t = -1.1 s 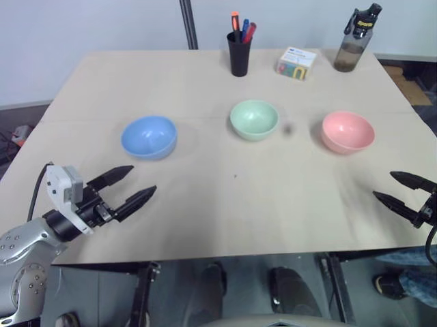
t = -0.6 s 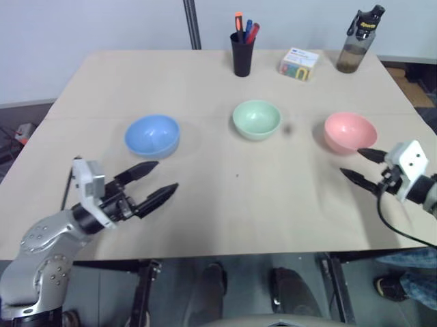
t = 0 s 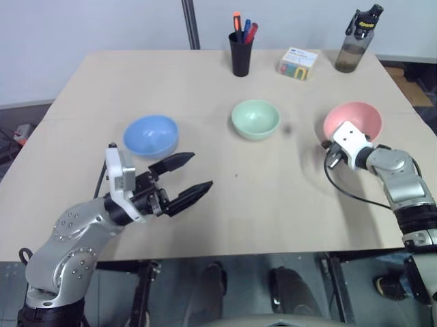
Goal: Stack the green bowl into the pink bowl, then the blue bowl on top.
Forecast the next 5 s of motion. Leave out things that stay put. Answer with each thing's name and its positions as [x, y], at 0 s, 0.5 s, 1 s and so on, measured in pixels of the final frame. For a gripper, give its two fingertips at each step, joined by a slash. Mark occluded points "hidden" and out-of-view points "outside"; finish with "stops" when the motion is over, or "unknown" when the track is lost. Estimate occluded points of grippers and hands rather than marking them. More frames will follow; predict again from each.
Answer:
pink bowl: [352, 125] [356, 124] [355, 124] [346, 126] [290, 154] [266, 171] stops
green bowl: [255, 120] [255, 120] [255, 120] [255, 120] [255, 120] [255, 120] [255, 120] [255, 120] [253, 118] [249, 112] [253, 112]
left gripper: [195, 154]/[213, 181] [197, 154]/[215, 182] [201, 153]/[218, 183] [200, 155]/[218, 185] [192, 165]/[209, 194] [186, 158]/[204, 185] [192, 128]/[209, 155] [233, 111]/[234, 135] [246, 119]/[247, 137] [252, 114]/[254, 128] [255, 108]/[251, 133]
right gripper: [342, 133]/[322, 144] [347, 127]/[327, 140] [350, 123]/[333, 136] [339, 133]/[328, 141] [288, 166]/[276, 178] [263, 167]/[254, 196] [291, 142]/[274, 173] [340, 142]/[314, 169] [359, 145]/[330, 175] [355, 143]/[327, 174] [349, 147]/[322, 177]

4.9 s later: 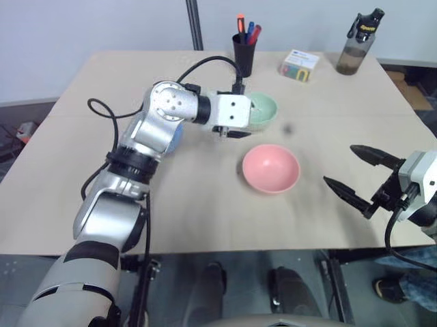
green bowl: [253, 112] [252, 112] [261, 103] [281, 103] [270, 144] [274, 168] stops
blue bowl: [150, 138] [150, 138] [150, 138] [150, 138] [150, 138] [150, 138] [152, 135] [182, 127] [212, 118] [264, 132] [270, 161]
left gripper: [255, 107]/[252, 134] [254, 111]/[249, 129] [257, 113]/[256, 124] [270, 131]/[274, 139] [254, 166]/[257, 174] [274, 167]/[256, 193] [173, 136]/[182, 161] [194, 136]/[200, 155] [214, 137]/[219, 149] [256, 147]/[255, 158] [235, 144]/[236, 167]
right gripper: [350, 147]/[323, 177] [345, 148]/[318, 176] [344, 148]/[317, 177] [345, 153]/[319, 181] [365, 165]/[337, 195] [378, 165]/[351, 200] [328, 136]/[309, 181] [328, 141]/[310, 182] [328, 145]/[310, 182] [360, 160]/[336, 194] [361, 158]/[336, 191]

